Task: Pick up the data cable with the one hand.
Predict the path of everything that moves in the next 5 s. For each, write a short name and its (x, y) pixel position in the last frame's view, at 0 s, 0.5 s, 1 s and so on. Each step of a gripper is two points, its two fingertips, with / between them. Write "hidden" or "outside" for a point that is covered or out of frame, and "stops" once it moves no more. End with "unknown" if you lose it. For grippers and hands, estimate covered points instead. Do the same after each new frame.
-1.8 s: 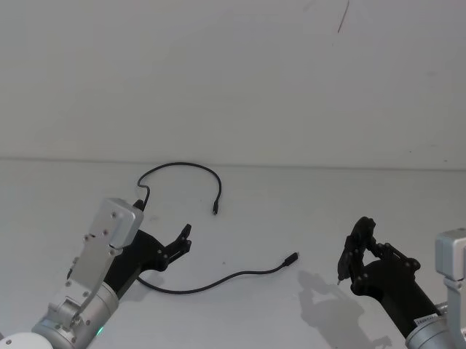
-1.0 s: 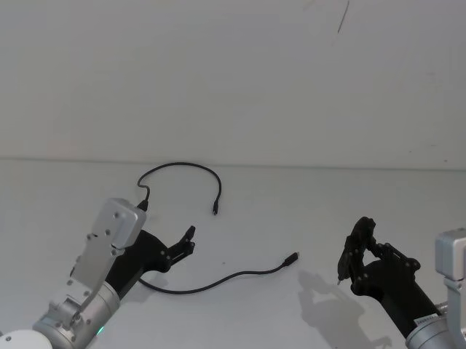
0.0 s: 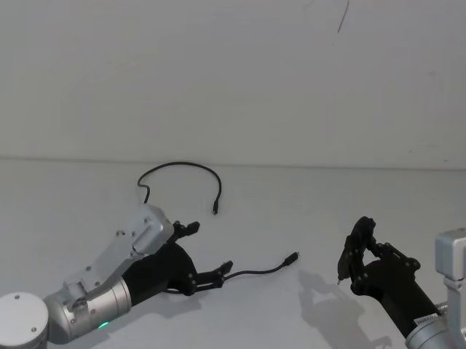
black data cable: (189, 234) (189, 234) (189, 234) (189, 234) (189, 234) (189, 234) (189, 234) (189, 233) (189, 230) (183, 229) (175, 231)
robot's left gripper: (203, 224)/(233, 263) (224, 236)/(245, 277) (232, 243)/(249, 282) (238, 246)/(255, 283) (238, 243)/(256, 278) (242, 247)/(259, 282) (247, 254)/(259, 280) (250, 263)/(254, 273) (250, 264)/(251, 267) (239, 249)/(240, 252) (211, 262)/(212, 265)

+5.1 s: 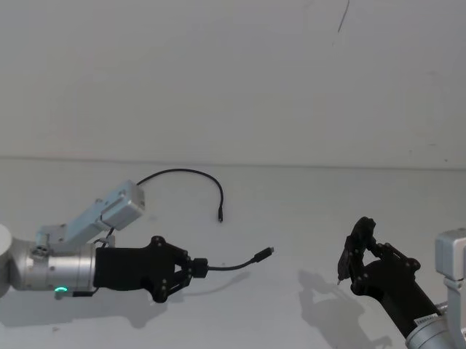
black data cable: (173, 233) (168, 239) (167, 242) stops
black electric screwdriver: (354, 247) (354, 245) (349, 236) (339, 227) (332, 226) (327, 228) (324, 229) (323, 232) (321, 232) (319, 231) (315, 228)
robot's left gripper: (209, 264)/(209, 268) (202, 276)/(203, 279) (202, 280)/(202, 283) stops
robot's right gripper: (351, 242)/(365, 239) (351, 241)/(365, 238) (348, 229)/(361, 227) (337, 219)/(349, 217) (332, 217)/(343, 216) (325, 219)/(337, 218) (323, 222)/(334, 221) (323, 224)/(334, 223) (321, 224)/(331, 224) (318, 222)/(328, 222) (315, 219)/(325, 219)

